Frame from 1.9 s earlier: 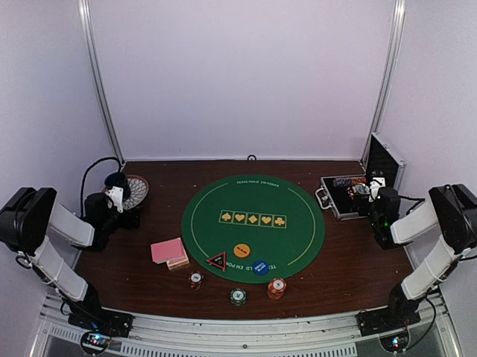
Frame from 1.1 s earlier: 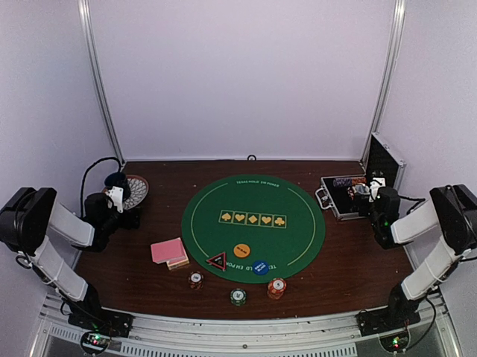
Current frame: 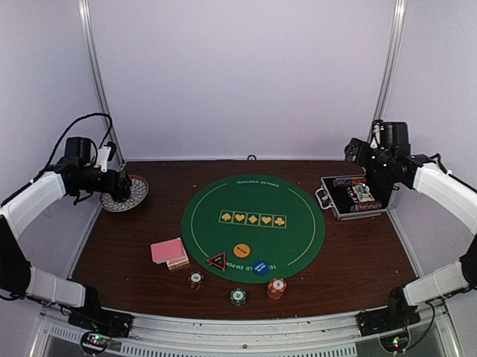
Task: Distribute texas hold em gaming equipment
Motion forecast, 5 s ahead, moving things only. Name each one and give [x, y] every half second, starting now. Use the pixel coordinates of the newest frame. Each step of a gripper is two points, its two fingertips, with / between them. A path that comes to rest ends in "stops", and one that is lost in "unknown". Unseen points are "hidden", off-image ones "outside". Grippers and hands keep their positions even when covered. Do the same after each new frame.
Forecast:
red and black triangular all-in marker: [218, 261] [218, 261] [218, 261] [218, 261] [212, 257] [200, 242] [198, 227] stops
robot's left gripper: [109, 180]/[132, 183] [102, 176]/[124, 182] [100, 175]/[122, 183] [102, 172]/[123, 180] [103, 174]/[123, 181] [105, 173]/[124, 179] [106, 176]/[125, 184] stops
robot's right gripper: [344, 149]/[368, 159] [254, 209]/[278, 202] [214, 261]/[235, 248] [220, 267]/[233, 260] [218, 265]/[224, 262] [208, 249]/[210, 248] [203, 235]/[207, 233] [220, 242]/[241, 233] [234, 257]/[254, 250] [235, 252]/[249, 248] [241, 228]/[253, 225]

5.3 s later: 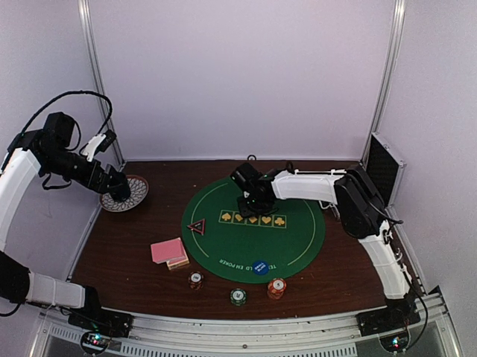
blue small blind button: [260, 268] [260, 268] [260, 268] [260, 268] [260, 268] [260, 268] hidden hidden hidden hidden [274, 262]
robot's left gripper: [109, 177]/[126, 185] [111, 178]/[127, 186] [112, 180]/[128, 187] [111, 181]/[127, 188] [111, 182]/[126, 192] [128, 221]/[138, 238] [134, 234]/[142, 256] [136, 235]/[143, 257] [143, 236]/[149, 257] [151, 240]/[156, 262] [155, 237]/[159, 260]
robot's right gripper: [247, 211]/[258, 209] [255, 195]/[266, 194] [249, 193]/[266, 191] [243, 220]/[266, 211] [240, 259]/[258, 247] [249, 270]/[266, 258] [260, 270]/[274, 261] [273, 270]/[292, 258] [250, 236]/[279, 226] [251, 234]/[280, 229] [251, 237]/[280, 232]

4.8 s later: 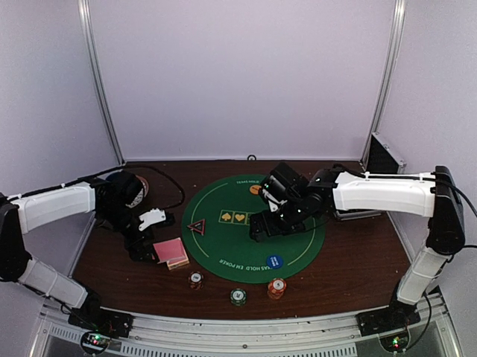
robot's left gripper: [154, 239]/[158, 261] [156, 238]/[159, 261] [158, 238]/[161, 261] [160, 238]/[162, 262] [160, 242]/[162, 265] [161, 241]/[163, 264] [161, 243]/[163, 266] stops
robot's right gripper: [251, 235]/[280, 230] [251, 235]/[280, 231] [252, 237]/[281, 233] [253, 238]/[281, 234] [253, 239]/[282, 235] [253, 240]/[282, 236] [253, 241]/[282, 237] [254, 241]/[283, 238] stops

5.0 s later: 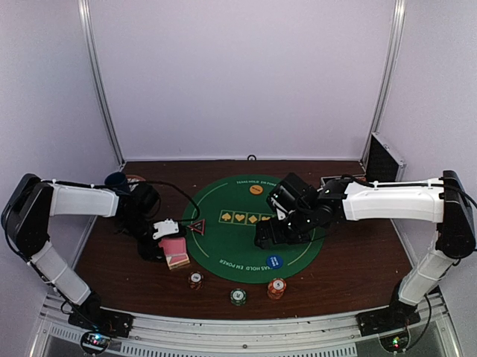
deck of red-backed cards: [171, 247] [172, 239] [172, 231] [172, 224] stops
red-backed playing card: [171, 245] [172, 238] [172, 230] [172, 223] stops
robot's left gripper: [163, 244]/[164, 260] [158, 240]/[160, 257] [162, 226]/[164, 245] [164, 223]/[166, 242] [167, 221]/[168, 240] [169, 218]/[170, 239] [177, 217]/[178, 244] [177, 218]/[178, 242] [170, 215]/[170, 243] [172, 215]/[172, 240] [173, 219]/[172, 245]
robot's right gripper: [255, 243]/[284, 240] [251, 241]/[280, 239] [209, 219]/[232, 229] [189, 214]/[202, 229] [178, 213]/[187, 227] [176, 219]/[177, 222] stops

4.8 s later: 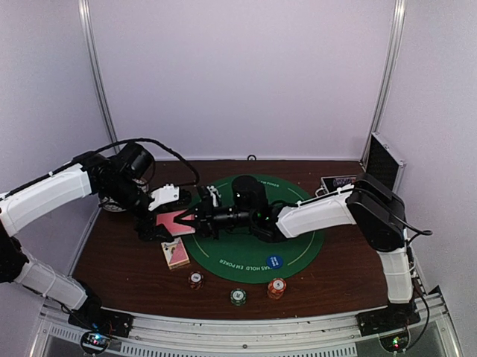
robot's right gripper: [175, 221]/[177, 224] [173, 221]/[175, 224] [173, 219]/[176, 226] [172, 220]/[174, 223] [171, 224]/[173, 227] [169, 223]/[171, 227] [170, 222]/[175, 230] [167, 219]/[176, 232] [166, 222]/[176, 234] [177, 225]/[187, 236] [184, 222]/[193, 231]

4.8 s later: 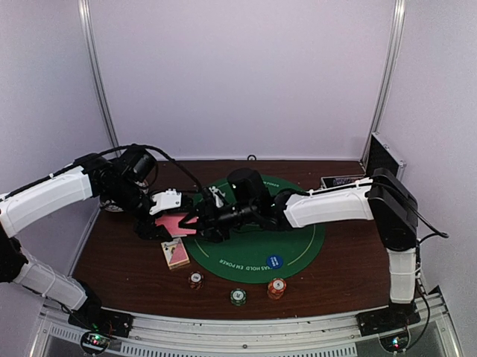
red-backed playing card: [180, 225] [180, 224] [179, 223] [183, 223] [198, 209] [209, 193] [198, 199] [200, 205] stops
robot's right gripper: [181, 225]/[190, 235] [188, 219]/[193, 224] [188, 219]/[192, 224] [189, 222]/[189, 222] [210, 215]/[210, 215] [217, 190]/[217, 190] [205, 197]/[205, 197] [207, 202]/[212, 207] [213, 200]/[227, 209] [205, 205]/[223, 218] [186, 215]/[200, 231]

